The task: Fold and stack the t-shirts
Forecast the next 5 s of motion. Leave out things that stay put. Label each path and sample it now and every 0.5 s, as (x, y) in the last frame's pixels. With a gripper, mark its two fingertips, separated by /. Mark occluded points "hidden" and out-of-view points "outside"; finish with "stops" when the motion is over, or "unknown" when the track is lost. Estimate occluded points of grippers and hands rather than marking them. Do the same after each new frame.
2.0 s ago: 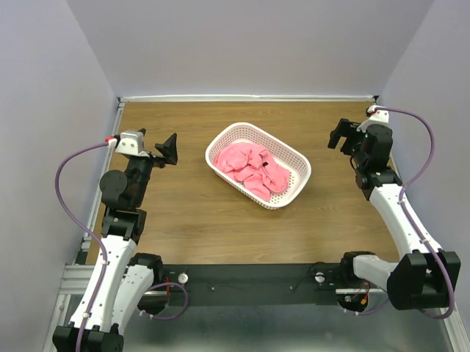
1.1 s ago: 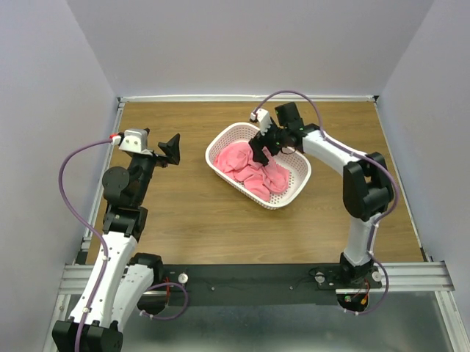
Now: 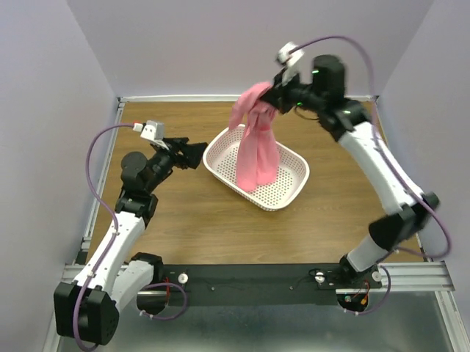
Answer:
pink t-shirt: (256, 139) (292, 78) (291, 105) (290, 96) (291, 107) (296, 109) (292, 120) (283, 126) (272, 142) (269, 162) (269, 162)
white perforated basket: (256, 167) (256, 167) (255, 168) (256, 169) (252, 162) (192, 140) (156, 124) (138, 124) stops
robot's left gripper: (189, 138)/(206, 142) (241, 184)/(256, 178) (241, 187)/(257, 179) (228, 196)/(244, 186) (240, 183)/(240, 183) (156, 143)/(156, 143) (127, 125)/(128, 125) (87, 104)/(111, 100) (126, 120)/(152, 118) (228, 152)/(245, 158) (245, 146)/(261, 157)
robot's right gripper: (263, 95)/(263, 95) (309, 55)/(309, 55) (305, 63)/(305, 63) (307, 62)/(307, 62) (309, 67)/(309, 67) (318, 73)/(318, 73) (309, 85)/(309, 85) (295, 93)/(295, 93) (276, 127)/(291, 114) (293, 157)/(310, 149) (288, 171)/(300, 164)

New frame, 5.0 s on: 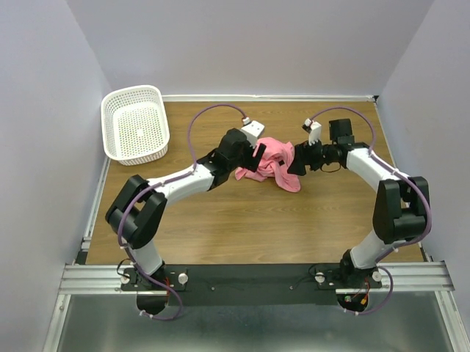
pink t-shirt: (269, 162) (269, 162) (269, 163) (292, 145) (355, 129) (275, 186) (248, 214) (248, 214) (250, 214) (252, 213) (254, 213)
robot's left gripper: (244, 148)/(260, 157) (260, 143)/(269, 156) (268, 151)/(268, 151) (288, 133)/(288, 133) (309, 117)/(309, 117) (205, 164)/(205, 164) (185, 166)/(204, 162) (196, 149)/(209, 146) (187, 145)/(199, 141) (180, 153)/(193, 150) (192, 139)/(201, 138)
robot's right gripper: (288, 171)/(301, 164) (292, 174)/(301, 173) (295, 176)/(295, 176) (330, 111)/(330, 111) (414, 28)/(414, 28) (223, 110)/(229, 105) (285, 134)/(302, 122) (310, 190)/(322, 181) (312, 188)/(313, 188) (336, 160)/(336, 160) (334, 163)/(339, 160)

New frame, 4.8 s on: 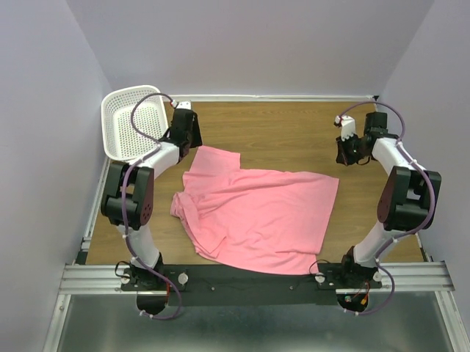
pink t-shirt: (254, 213) (254, 213) (254, 213) (257, 203) (265, 181) (274, 157) (274, 157) (270, 161) (265, 165) stops
robot's left gripper: (188, 139)/(197, 138) (195, 147)/(203, 147) (204, 148)/(204, 148) (203, 136)/(203, 136) (196, 99)/(196, 99) (193, 104)/(202, 102) (142, 116)/(167, 115) (130, 145)/(158, 142) (127, 146)/(155, 142) (166, 139)/(186, 138) (226, 190)/(239, 191)
robot's right gripper: (337, 161)/(337, 161) (331, 172)/(338, 169) (332, 176)/(339, 173) (333, 179)/(333, 179) (333, 128)/(333, 128) (323, 129)/(341, 122) (227, 196)/(232, 178) (230, 176)/(230, 176) (174, 246)/(171, 225) (271, 159)/(284, 144) (331, 197)/(346, 188)

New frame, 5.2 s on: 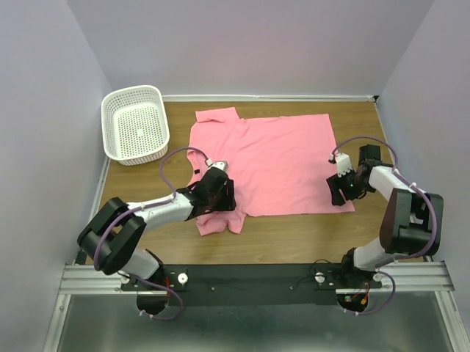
pink t-shirt: (264, 166) (267, 168) (269, 223) (265, 231) (264, 232) (264, 232) (264, 232) (264, 232) (264, 232) (268, 212) (272, 192)
robot's left gripper: (222, 204)/(236, 204) (241, 206)/(244, 207) (239, 284)/(239, 284) (214, 209)/(232, 205) (202, 145)/(213, 145) (205, 154)/(212, 157) (211, 157)/(211, 157) (212, 159)/(212, 159) (213, 157)/(213, 157) (212, 157)/(212, 157) (203, 119)/(203, 119)
robot's right gripper: (333, 203)/(345, 196) (342, 201)/(342, 201) (364, 218)/(364, 218) (330, 193)/(343, 182) (318, 157)/(326, 154) (317, 157)/(325, 156) (318, 156)/(326, 154) (314, 156)/(322, 155) (317, 157)/(322, 156) (320, 160)/(320, 160) (345, 125)/(345, 125)

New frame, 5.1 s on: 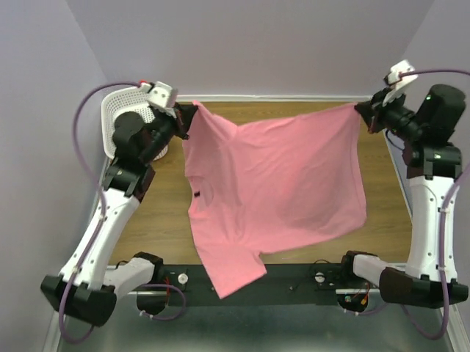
pink t-shirt: (272, 188) (230, 148) (241, 186) (269, 210) (269, 190) (269, 183) (269, 184) (269, 185) (269, 187) stops
robot's left gripper: (197, 105)/(197, 105) (52, 102)/(52, 102) (118, 70)/(118, 70) (219, 113)/(219, 113) (220, 102)/(220, 102) (210, 99)/(210, 99) (214, 110)/(214, 110) (211, 113)/(211, 113) (208, 123)/(208, 123) (207, 125)/(207, 125) (206, 130)/(206, 130)
robot's right gripper: (356, 105)/(356, 105) outside (442, 54)/(442, 54) (340, 143)/(340, 143) (336, 129)/(336, 129) (342, 129)/(342, 129) (343, 130)/(343, 130) (347, 136)/(347, 136) stops

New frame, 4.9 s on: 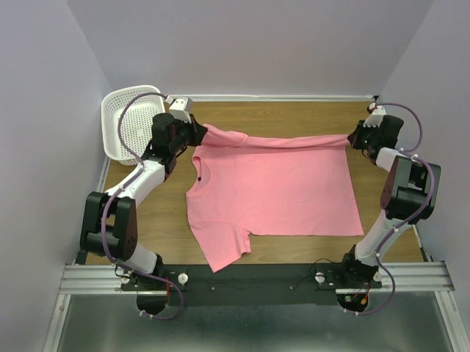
robot's left gripper: (206, 128)/(206, 128) (205, 137)/(205, 137) (204, 140)/(204, 140) (203, 150)/(203, 150) (204, 159)/(204, 159) (198, 172)/(208, 172) (209, 157)/(220, 157) (223, 167)/(233, 170) (228, 172)/(228, 172) (237, 177)/(238, 177) (222, 168)/(238, 174)
robot's right gripper: (348, 137)/(348, 137) (349, 139)/(349, 139) (349, 143)/(349, 143) (346, 147)/(355, 147) (347, 144)/(362, 144) (345, 147)/(359, 147) (338, 153)/(350, 151) (335, 157)/(347, 155) stops

